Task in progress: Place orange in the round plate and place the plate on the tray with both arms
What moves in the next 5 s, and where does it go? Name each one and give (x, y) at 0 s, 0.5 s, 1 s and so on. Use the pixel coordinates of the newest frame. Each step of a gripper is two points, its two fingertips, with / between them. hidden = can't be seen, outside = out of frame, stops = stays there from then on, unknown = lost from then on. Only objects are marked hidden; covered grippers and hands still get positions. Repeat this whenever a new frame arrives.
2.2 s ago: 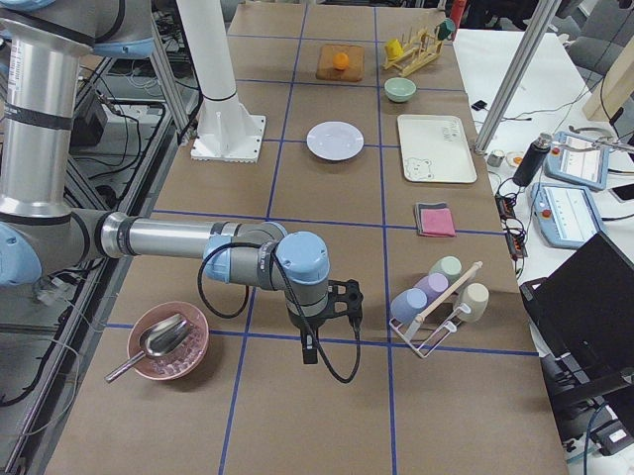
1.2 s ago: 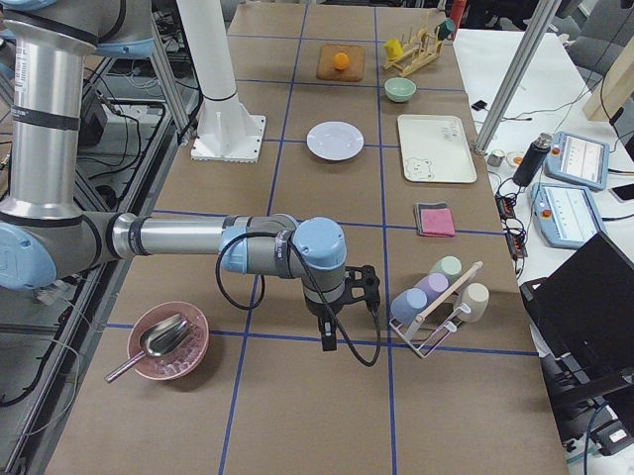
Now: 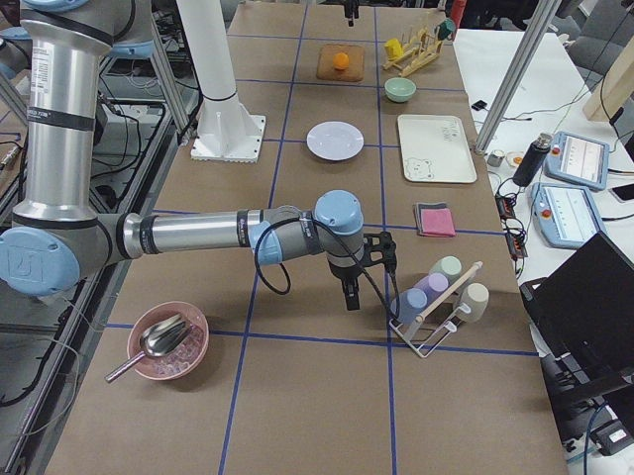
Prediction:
orange: (341, 61) (341, 61) (341, 61) (341, 61) (341, 60) (342, 75) (342, 93) (340, 120) hidden hidden hidden
robot's left gripper: (356, 25)/(351, 32) (349, 44)/(344, 53) (345, 52)/(340, 62) (345, 56)/(340, 67) (346, 58)/(341, 66) (353, 65)/(350, 73) (345, 89)/(344, 99) (343, 116)/(343, 128) (342, 133)/(342, 145) (342, 122)/(342, 135) (358, 74)/(354, 88)
robot's right gripper: (348, 272)/(353, 305) (347, 273)/(352, 306) (347, 274)/(352, 307) (347, 275)/(351, 307) (347, 274)/(351, 307) (349, 265)/(356, 298) (357, 237)/(366, 267) (366, 203)/(367, 231) (366, 179)/(364, 204) (358, 158)/(353, 183) (348, 139)/(338, 162)

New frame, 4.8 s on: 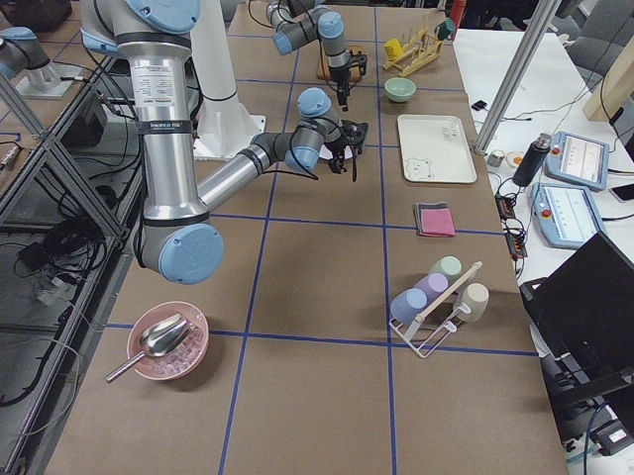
orange: hidden hidden hidden (339, 139) (339, 139) (339, 139) (339, 139) (343, 135) (354, 132) (386, 131) (418, 131)
white round plate: (335, 141) (335, 141) (335, 141) (335, 141) (335, 141) (335, 141) (335, 141) (338, 138) (347, 135) (379, 134) (412, 133)
robot's left gripper: (349, 100)/(347, 114) (369, 48)/(363, 61) (381, 2)/(373, 14) outside outside stops
robot's right gripper: (353, 147)/(345, 172) (342, 132)/(330, 154) (329, 126)/(317, 147) (321, 133)/(310, 153) (316, 140)/(304, 159) (321, 141)/(309, 159) (325, 144)/(315, 159) (326, 149)/(323, 154) (331, 144)/(330, 146) (359, 133)/(358, 136) (400, 138)/(399, 140)

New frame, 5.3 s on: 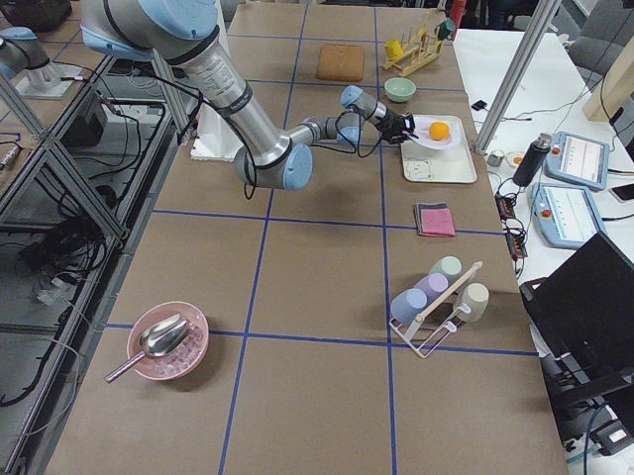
white round plate: (433, 133) (432, 138) (430, 144) stops
robot's right gripper: (416, 139)/(415, 141) (422, 140)/(415, 148) (410, 125)/(397, 145) (410, 145)/(405, 164) (419, 185)/(423, 207) (402, 250)/(410, 280) (358, 299)/(367, 333) (337, 309)/(346, 344) (334, 311)/(343, 346) stops

